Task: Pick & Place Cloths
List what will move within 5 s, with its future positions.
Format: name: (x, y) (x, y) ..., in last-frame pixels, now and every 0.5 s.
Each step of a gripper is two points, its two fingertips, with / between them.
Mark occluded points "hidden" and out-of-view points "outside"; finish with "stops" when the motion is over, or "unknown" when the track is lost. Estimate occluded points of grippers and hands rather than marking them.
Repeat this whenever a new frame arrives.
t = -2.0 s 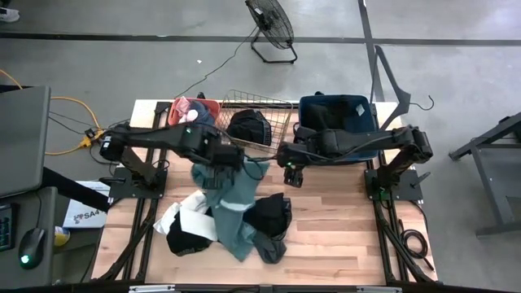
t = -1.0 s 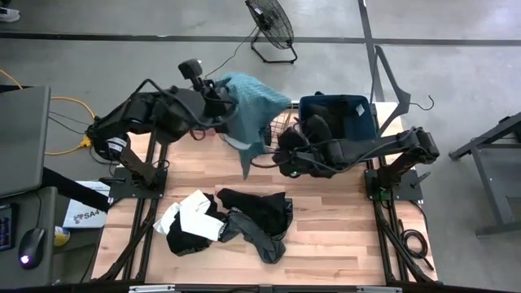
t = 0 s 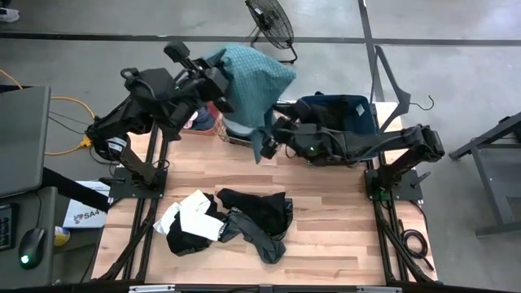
teal patterned garment: (253, 91) (254, 89) (253, 87) (254, 86) (256, 91) (258, 97) (262, 99) (269, 90) (303, 93) (317, 109) (325, 127)
robot's left gripper: (225, 49)/(226, 50) (223, 41)/(224, 42) (224, 41)/(225, 42) (224, 41)/(224, 42) (226, 45)/(227, 46) (249, 63)/(249, 64) (253, 67)/(254, 69) (240, 56)/(252, 76) (217, 52)/(234, 74) (211, 61)/(226, 82) (220, 67)/(234, 88)
robot's right gripper: (256, 125)/(270, 107) (269, 126)/(281, 108) (263, 128)/(269, 108) (256, 127)/(259, 106) (256, 115)/(257, 91) (252, 119)/(251, 94) (251, 102)/(251, 101) (256, 91)/(256, 91) (299, 74)/(299, 74) (324, 87)/(324, 87) (348, 107)/(348, 107)

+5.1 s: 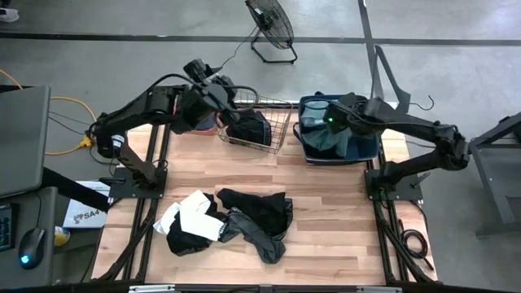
teal patterned garment: (326, 130) (335, 132) stops
robot's left gripper: (221, 68)/(235, 88) (229, 74)/(241, 93) (230, 75)/(241, 93) (231, 75)/(242, 93) (231, 75)/(241, 94) (230, 75)/(241, 93) (230, 75)/(241, 94) (227, 78)/(237, 96) stops
robot's right gripper: (353, 110)/(353, 110) (362, 122)/(363, 121) (357, 121)/(369, 118) (349, 130)/(362, 126) (347, 127)/(360, 124) (347, 126)/(355, 124) (361, 139)/(362, 139) (361, 148)/(362, 148) (358, 153)/(365, 150) (364, 138)/(364, 137) (348, 139)/(348, 139)

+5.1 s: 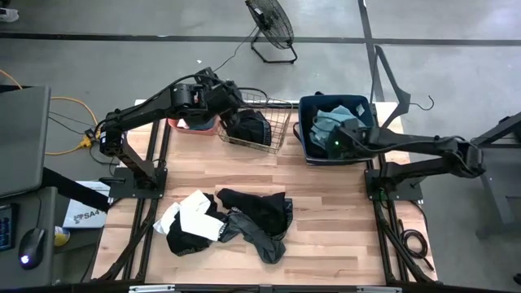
black underwear: (260, 209) (260, 209) (260, 209) (260, 209) (260, 210) (259, 203) (256, 187) (254, 167) (255, 135) (251, 108) (260, 112)
gray Puma boxer briefs: (255, 233) (255, 233) (255, 233) (255, 233) (255, 233) (255, 231) (255, 225) (255, 221) stops
robot's left gripper: (221, 82)/(232, 100) (220, 96)/(229, 114) (230, 128)/(234, 146) (245, 170)/(240, 186) (249, 189)/(242, 203) (250, 195)/(246, 201) (247, 186)/(247, 186) (248, 151)/(248, 151) (249, 107)/(249, 107) (249, 85)/(249, 85) (253, 89)/(253, 89)
robot's right gripper: (342, 137)/(342, 137) (337, 135)/(342, 133) (333, 135)/(345, 131) (327, 135)/(336, 128) (316, 142)/(324, 133) (314, 144)/(322, 135) (311, 146)/(319, 137) (306, 149)/(314, 139) stops

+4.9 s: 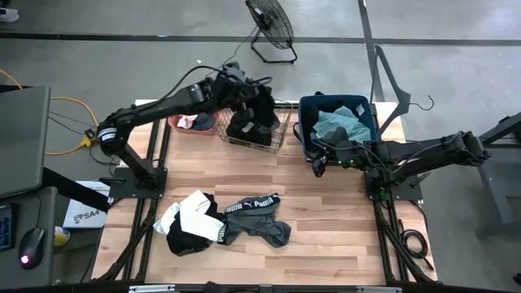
black underwear: (260, 110) (260, 119) stops
robot's left gripper: (253, 85)/(253, 85) (256, 115)/(256, 115) (253, 116)/(253, 118) (250, 107)/(252, 121) (246, 104)/(249, 117) (252, 126)/(252, 126) (253, 118)/(253, 118) (250, 121)/(250, 121) (251, 117)/(251, 117) (252, 146)/(252, 146) (243, 180)/(243, 180)

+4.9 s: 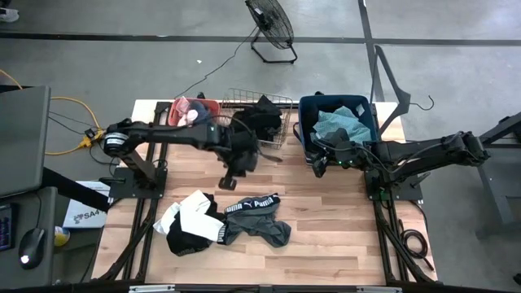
gray Puma boxer briefs: (255, 221) (255, 221) (255, 221) (255, 221) (255, 221) (256, 212) (266, 165) (258, 119) (255, 120) stops
robot's left gripper: (244, 176)/(244, 176) (246, 190)/(245, 191) (254, 197)/(250, 209) (254, 201)/(250, 213) (252, 206)/(250, 211) (254, 201)/(254, 201) (259, 155)/(259, 155) (249, 107)/(249, 107) (246, 92)/(246, 92) (258, 108)/(258, 108) (258, 117)/(258, 117)
robot's right gripper: (305, 152)/(312, 142) (304, 154)/(312, 144) (304, 171)/(310, 160) (306, 183)/(310, 171) stops

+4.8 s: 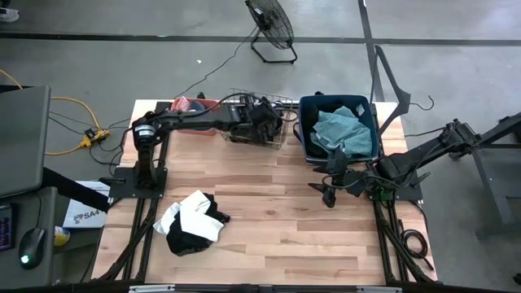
robot's left gripper: (259, 114)/(259, 114) (256, 120)/(256, 121) (257, 117)/(260, 120) (258, 109)/(264, 116) (265, 104)/(270, 110) (278, 109)/(278, 109) (268, 116)/(268, 116) (262, 109)/(266, 114) (239, 133)/(241, 141) (213, 179)/(215, 188) (198, 187)/(202, 195)

